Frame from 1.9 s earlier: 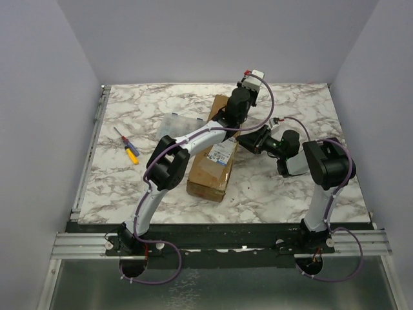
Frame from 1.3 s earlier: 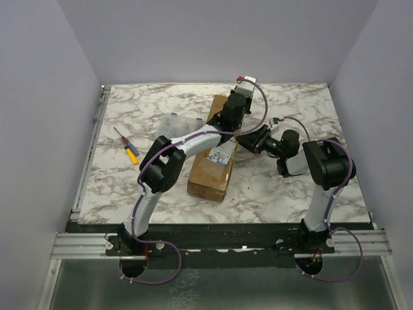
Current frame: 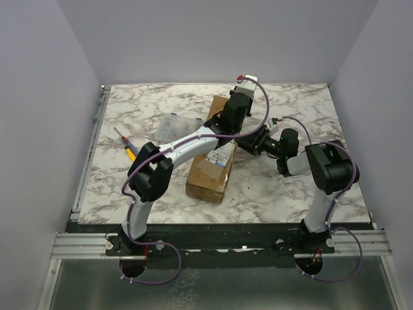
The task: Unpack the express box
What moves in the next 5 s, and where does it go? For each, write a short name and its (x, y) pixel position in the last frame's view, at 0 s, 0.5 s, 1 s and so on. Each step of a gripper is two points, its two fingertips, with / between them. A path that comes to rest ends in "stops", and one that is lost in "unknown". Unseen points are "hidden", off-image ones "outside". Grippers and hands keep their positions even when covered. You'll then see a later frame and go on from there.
robot's left gripper: (243, 96)/(246, 97) (242, 97)/(246, 98) (242, 97)/(246, 98) (242, 98)/(246, 99) (240, 104)/(244, 105) (239, 110)/(243, 111) (238, 123)/(242, 124) (235, 135)/(238, 137) (233, 150)/(237, 151) (233, 163)/(237, 164) (232, 171)/(236, 173)
robot's right gripper: (236, 139)/(238, 143) (258, 119)/(261, 128) (243, 102)/(249, 109) (243, 107)/(246, 111) stops

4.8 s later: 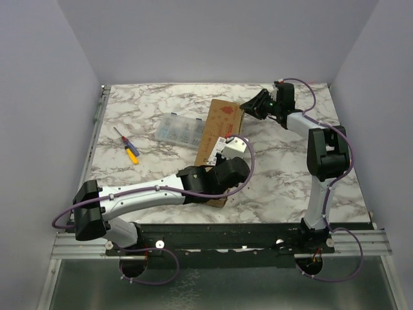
orange utility knife: hidden hidden hidden (230, 175) (253, 164) (311, 170) (314, 175) (311, 171) (309, 168) (310, 164) hidden
robot's left gripper: (233, 169)/(236, 170) (232, 181)/(236, 182) (228, 182)/(232, 184) (219, 156)/(222, 158) (255, 148)/(258, 149) (313, 158)/(316, 158) (312, 165)/(314, 164) (307, 160)/(316, 157) (298, 147)/(317, 143) (263, 127)/(287, 133) (188, 141)/(213, 148)
robot's right gripper: (242, 107)/(246, 111) (242, 107)/(246, 111) (242, 106)/(247, 112) (245, 99)/(260, 103) (288, 110)/(309, 111) (323, 126)/(344, 127) (327, 136)/(346, 137) (327, 139)/(346, 139) (321, 139)/(340, 139) (305, 136)/(322, 140) (266, 149)/(280, 157)

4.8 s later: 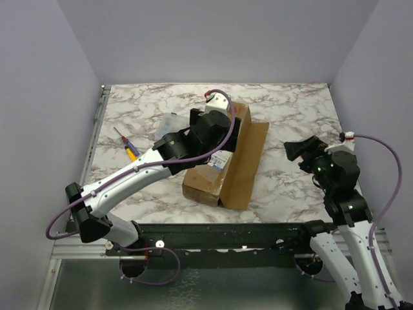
brown cardboard box: (220, 154) (219, 153) (218, 152) (218, 152) (219, 152) (225, 151) (239, 150) (246, 149) (246, 149) (245, 149) (242, 150)
robot's left gripper: (207, 129)/(233, 136) (190, 145)/(214, 153) (200, 146)/(224, 155) (205, 143)/(230, 152) (205, 147)/(230, 156) (212, 148)/(237, 157) (223, 143)/(248, 152) (232, 144)/(257, 156) (232, 149)/(253, 160) (225, 149)/(242, 159) (202, 138)/(214, 141)
robot's right gripper: (286, 142)/(302, 152) (249, 165)/(260, 170) (255, 168)/(255, 168) (256, 158)/(267, 160) (243, 174)/(251, 178) (258, 162)/(258, 162) (267, 152)/(267, 152) (271, 154)/(271, 154) stops

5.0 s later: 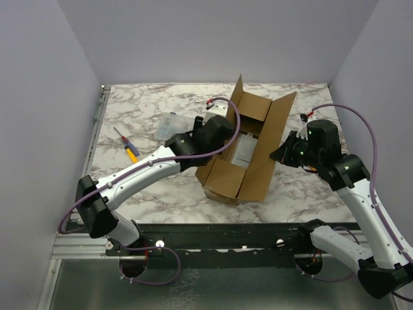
brown cardboard box: (242, 150) (236, 150) (239, 150) (242, 141) (245, 132) (246, 132) (245, 132) (245, 131) (245, 133) (245, 135) (245, 138)
flat white packet: (243, 153) (235, 158) (238, 158) (235, 144) (232, 130) (236, 133) (245, 136) (250, 137) (249, 139) (246, 143) (245, 146)
robot's left gripper: (204, 137)/(218, 141) (202, 140)/(204, 140) (209, 142)/(210, 142) (224, 139)/(225, 139) (220, 131)/(220, 132) (221, 133)/(222, 134) (205, 142)/(214, 141) (202, 110)/(219, 112) (247, 133)/(258, 134) (253, 125)/(260, 124) (248, 130)/(253, 130)
robot's right gripper: (273, 155)/(273, 155) (269, 156)/(269, 156) (271, 157)/(277, 157) (273, 148)/(289, 150) (273, 143)/(293, 146) (264, 155)/(275, 158) (269, 153)/(269, 153) (271, 143)/(271, 143) (270, 144)/(271, 145) (268, 149)/(268, 149) (269, 151)/(270, 151)

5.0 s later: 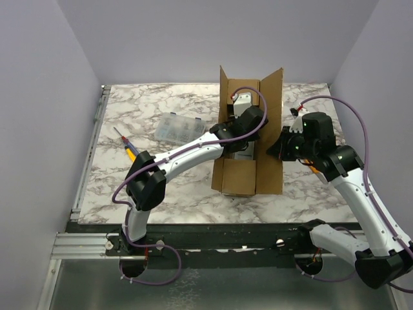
brown cardboard box: (245, 138) (244, 139) (244, 143) (244, 150) (240, 148) (239, 148) (246, 142) (256, 134) (261, 134) (266, 134) (273, 127)
flat white packet: (245, 146) (244, 147) (244, 150) (245, 154) (247, 145) (250, 138) (220, 132) (176, 128) (168, 148) (162, 170) (159, 182)
robot's left gripper: (248, 130)/(253, 130) (235, 137)/(248, 136) (230, 146)/(249, 145) (239, 149)/(239, 149) (250, 133)/(250, 133) (256, 122)/(256, 122) (230, 78)/(230, 78) (166, 108)/(166, 108) (151, 162)/(151, 162) (142, 161)/(162, 154) (132, 148)/(155, 142)
robot's right gripper: (269, 151)/(270, 151) (269, 151)/(269, 151) (268, 153)/(268, 153) (268, 155)/(268, 155) (266, 154)/(266, 154) (265, 154)/(266, 154) (268, 153)/(268, 153) (276, 144)/(276, 145) (281, 145)/(281, 145) (282, 142)/(282, 142) (285, 133)/(285, 133)

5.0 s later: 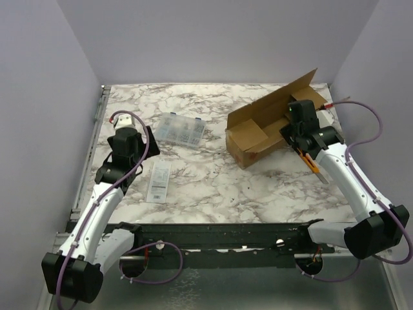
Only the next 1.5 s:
brown cardboard box: (274, 125) (278, 118) (281, 114) (281, 114)
robot's left gripper: (131, 148)/(154, 142) (130, 145)/(153, 139) (138, 141)/(161, 137) (122, 84)/(146, 83)
robot's right gripper: (285, 132)/(285, 132) (286, 111)/(291, 124) (283, 114)/(302, 126) (338, 122)/(367, 123)

